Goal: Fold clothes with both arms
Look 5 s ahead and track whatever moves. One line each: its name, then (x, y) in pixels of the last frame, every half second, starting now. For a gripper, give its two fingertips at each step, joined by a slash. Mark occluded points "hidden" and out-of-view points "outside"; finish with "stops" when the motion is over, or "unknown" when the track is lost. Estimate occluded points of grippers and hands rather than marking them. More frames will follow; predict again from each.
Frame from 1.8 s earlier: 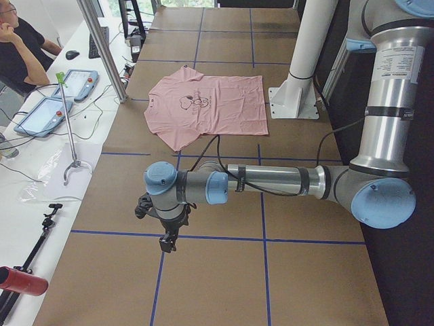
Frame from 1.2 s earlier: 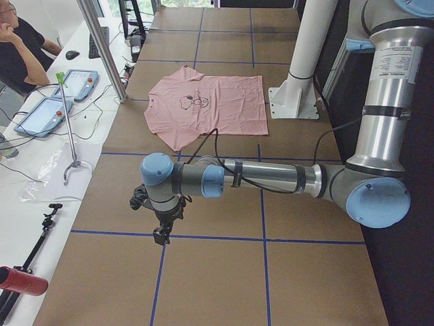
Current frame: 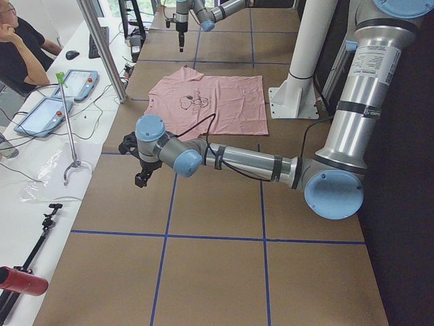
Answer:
robot's left gripper: (145, 185)/(159, 168) (143, 176)/(156, 159) (143, 172)/(156, 155) (145, 172)/(157, 155) (146, 171)/(159, 154) (148, 171)/(160, 153) (148, 171)/(160, 154) (147, 171)/(159, 153) (146, 168)/(158, 151) (153, 151)/(158, 134) (170, 144)/(170, 129)
robot's right gripper: (181, 52)/(180, 47) (184, 66)/(183, 60) (186, 70)/(185, 63) (185, 70)/(185, 65) (184, 68)/(184, 68) (183, 68)/(183, 68) (184, 78)/(184, 78) (173, 85)/(173, 84) (174, 89)/(174, 84) (184, 83)/(185, 77) (194, 63)/(196, 57)

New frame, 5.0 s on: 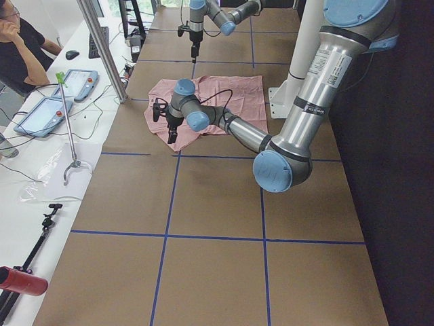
robot's left gripper: (169, 144)/(169, 129) (174, 153)/(173, 139) (176, 155)/(176, 142) (177, 154)/(177, 143) (176, 144)/(176, 144) (174, 127)/(174, 126) (175, 108)/(175, 108) (177, 108)/(176, 101) (191, 112)/(189, 98) (210, 121)/(208, 106) (219, 121)/(217, 105)
robot's right gripper: (194, 64)/(196, 57) (195, 60)/(197, 54) (195, 60)/(197, 54) (195, 61)/(198, 54) (195, 61)/(198, 55) (196, 62)/(198, 55) (196, 62)/(199, 55) (197, 62)/(199, 56) (202, 64)/(205, 58) (232, 72)/(235, 66) (250, 78)/(252, 72)

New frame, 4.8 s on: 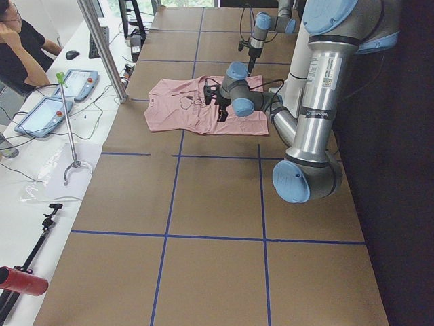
robot's left gripper: (218, 121)/(216, 105) (221, 119)/(219, 104) (222, 118)/(220, 102) (222, 119)/(220, 103) (231, 123)/(228, 109) (251, 131)/(245, 118) (266, 136)/(259, 125) (267, 138)/(260, 128) (265, 136)/(263, 132) (265, 130)/(264, 130) (268, 118)/(267, 118)
robot's right gripper: (247, 77)/(249, 71) (252, 79)/(254, 72) (256, 81)/(258, 74) (258, 81)/(258, 78) (258, 78)/(258, 78) (258, 77)/(258, 77) (257, 76)/(257, 76) (256, 75)/(257, 75) (256, 75)/(257, 75) (256, 74)/(256, 74) (259, 67)/(259, 67)

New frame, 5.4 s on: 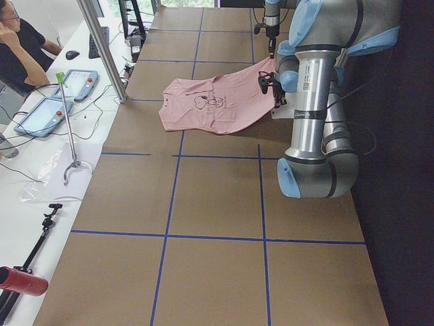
pink T-shirt: (219, 101) (217, 102) (214, 103) (209, 103) (204, 103) stops
robot's left gripper: (276, 108)/(276, 108) (279, 104)/(279, 104) (251, 101)/(251, 101) (225, 106)/(225, 105) (202, 110)/(202, 110) (188, 125)/(188, 125) (186, 131)/(186, 131) (186, 127)/(186, 127) (186, 129)/(186, 123) (187, 129)/(186, 116) (188, 124)/(187, 111)
robot's right gripper: (271, 59)/(271, 59) (271, 53)/(271, 53) (243, 56)/(243, 56) (213, 57)/(214, 56) (194, 61)/(194, 60) (185, 69)/(185, 69) (184, 70)/(184, 70) (184, 71)/(184, 71) (185, 73)/(186, 71) (190, 72)/(192, 67) (209, 69)/(212, 65)

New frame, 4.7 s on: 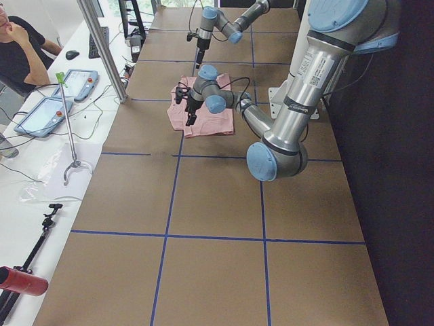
robot's left gripper: (187, 126)/(187, 113) (188, 124)/(187, 110) (188, 123)/(187, 110) (189, 122)/(188, 109) (189, 121)/(188, 108) (189, 121)/(188, 107) stops
robot's right gripper: (197, 70)/(199, 65) (214, 71)/(217, 67) (221, 77)/(223, 72) (222, 78)/(224, 74) (223, 77)/(224, 77) (225, 75)/(225, 75) (226, 77)/(227, 74) (227, 78)/(229, 72) (228, 80)/(230, 74) (229, 79)/(229, 78) (230, 75)/(230, 75)

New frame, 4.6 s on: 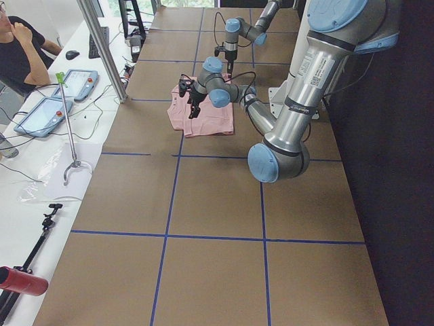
pink T-shirt: (203, 106) (211, 101) (220, 96) (228, 91) (230, 90) (230, 90) (230, 90) (230, 90) (230, 90) (227, 91) (224, 93)
robot's left gripper: (190, 118)/(189, 105) (191, 118)/(189, 104) (193, 116)/(191, 102) (195, 114)/(194, 100) (203, 112)/(202, 98) (232, 114)/(226, 103) (246, 118)/(238, 108) (247, 122)/(238, 112) (249, 121)/(240, 112) (247, 121)/(243, 116) (244, 117)/(244, 117)
robot's right gripper: (229, 78)/(229, 78) (230, 74)/(230, 74) (244, 66)/(244, 66) (263, 65)/(263, 65) (262, 64)/(263, 62) (243, 57)/(247, 53) (236, 53)/(240, 50) stops

